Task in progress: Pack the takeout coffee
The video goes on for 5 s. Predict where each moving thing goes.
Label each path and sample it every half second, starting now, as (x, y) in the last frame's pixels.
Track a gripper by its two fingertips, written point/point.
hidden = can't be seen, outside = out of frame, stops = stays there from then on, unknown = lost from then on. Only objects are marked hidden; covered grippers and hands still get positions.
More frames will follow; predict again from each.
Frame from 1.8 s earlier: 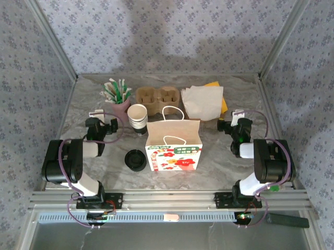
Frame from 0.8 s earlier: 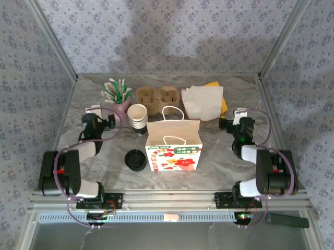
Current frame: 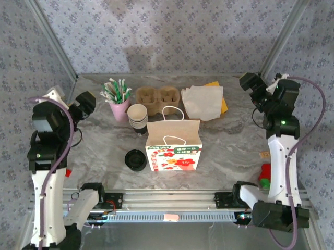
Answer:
floral paper bag: (174, 145) (174, 145) (174, 145) (174, 145) (174, 145) (174, 145) (173, 145) (174, 145) (184, 143) (197, 140) (211, 136)
robot's left gripper: (75, 105)/(89, 94) (114, 129)/(131, 126) (135, 134)/(150, 135) (142, 116)/(156, 118) (140, 119)/(152, 122) (139, 131)/(148, 133) (145, 134)/(145, 134) (148, 134)/(148, 134) (152, 132)/(152, 132) (154, 128)/(161, 128) (159, 121)/(170, 122)
robot's right gripper: (244, 77)/(255, 92) (205, 107)/(226, 112) (204, 116)/(227, 117) (200, 111)/(223, 110) (198, 116)/(218, 113) (197, 124)/(217, 122) (196, 126)/(216, 124) (198, 127)/(216, 126) (202, 134)/(211, 134) (216, 132)/(216, 132) (239, 127)/(239, 127)

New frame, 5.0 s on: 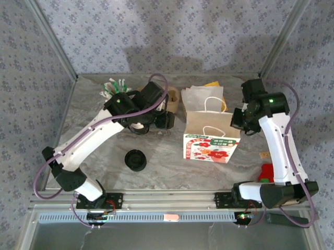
floral paper bag: (211, 136) (226, 130) (240, 123) (250, 118) (255, 112) (254, 103) (251, 98) stops
robot's left gripper: (159, 121)/(170, 122) (148, 121)/(158, 121) (140, 122)/(150, 121) (133, 122)/(142, 120) (132, 121)/(142, 120) (133, 122)/(143, 120) (134, 121)/(143, 119) (127, 121)/(138, 119) (108, 125)/(120, 122) (99, 128)/(120, 120) (106, 133)/(123, 123)
robot's right gripper: (238, 127)/(239, 127) (258, 127)/(258, 127) (270, 125)/(270, 125) (278, 117)/(278, 117) (283, 109)/(283, 110) (284, 105)/(284, 105) (268, 97)/(268, 99) (273, 84)/(277, 98) (198, 106)/(212, 108) (152, 114)/(165, 113) (144, 117)/(153, 117)

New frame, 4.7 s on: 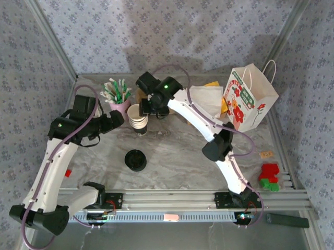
paper cup: (138, 116) (137, 115) (137, 115) (137, 115) (137, 115) (137, 114) (138, 113) (139, 115) (140, 117) (143, 112) (160, 120)
robot's left gripper: (100, 130)/(119, 120) (107, 135)/(124, 125) (108, 134)/(125, 124) (106, 136)/(123, 125) (106, 136)/(123, 125) (106, 136)/(123, 125) (106, 133)/(123, 123) (106, 133)/(123, 122) (110, 137)/(125, 125) (105, 134)/(120, 121) (100, 141)/(117, 131)
robot's right gripper: (145, 114)/(155, 114) (144, 115)/(152, 115) (145, 110)/(152, 110) (143, 107)/(149, 108) (144, 109)/(148, 110) (146, 110)/(146, 110) (146, 109)/(146, 109) (148, 109)/(148, 109) (149, 114)/(149, 114) (150, 106)/(150, 106) (172, 114)/(172, 114)

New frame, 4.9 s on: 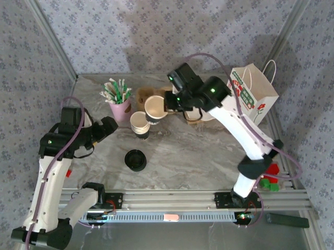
paper cup: (156, 110) (178, 158) (174, 162) (170, 165) (168, 168) stops
black cup lid: (135, 159) (135, 159) (135, 159) (135, 159) (135, 159) (135, 159) (135, 159) (135, 159) (135, 158) (136, 151) (143, 141)
robot's left gripper: (98, 138)/(114, 126) (107, 157)/(125, 151) (110, 164)/(126, 159) (111, 165)/(127, 159) (113, 164)/(128, 159) (117, 162)/(128, 158) (120, 161)/(129, 158) (123, 161)/(129, 160) (125, 160)/(127, 160) (125, 155)/(127, 154) (135, 140)/(136, 140)
robot's right gripper: (167, 106)/(167, 106) (187, 151)/(188, 151) (182, 155)/(182, 155) (178, 158)/(178, 158) (175, 162)/(175, 162) (171, 163)/(177, 160) (170, 153)/(181, 148) (174, 149)/(185, 145) (174, 147)/(186, 143) (177, 141)/(188, 138) (186, 121)/(197, 121)

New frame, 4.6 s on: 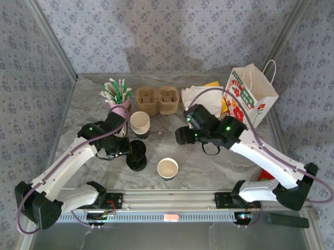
black cup lid: (136, 150) (144, 139) (152, 129) (159, 119) (164, 111) (168, 103) (171, 98) (172, 97) stops
robot's left gripper: (126, 153)/(128, 152) (137, 136)/(139, 135) (147, 130)/(148, 129) (152, 125)/(153, 124) (159, 120)/(159, 118) (164, 110)/(164, 108) (167, 108)/(168, 106) stops
robot's right gripper: (179, 136)/(191, 134) (186, 121)/(197, 120) (188, 119)/(198, 117) (192, 126)/(202, 118) (180, 130)/(187, 113) (180, 114)/(182, 99) (173, 108)/(172, 91) (170, 108)/(166, 91) (169, 109)/(165, 91) (168, 107)/(164, 91) (167, 104)/(164, 91)

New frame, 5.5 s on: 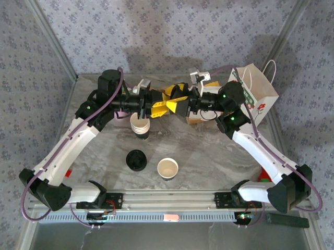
black cup lid: (176, 96) (181, 106) (174, 139) (172, 157) (170, 165) (169, 166) stops
robot's left gripper: (167, 108)/(169, 102) (149, 103)/(152, 95) (126, 109)/(130, 102) (102, 119)/(119, 108) (102, 122)/(119, 111) stops
robot's right gripper: (167, 102)/(166, 92) (170, 111)/(176, 101) (164, 147)/(172, 134) (164, 170)/(171, 155) (162, 173)/(168, 158) (162, 175)/(168, 158) (162, 175)/(168, 158) (163, 175)/(168, 158) stops

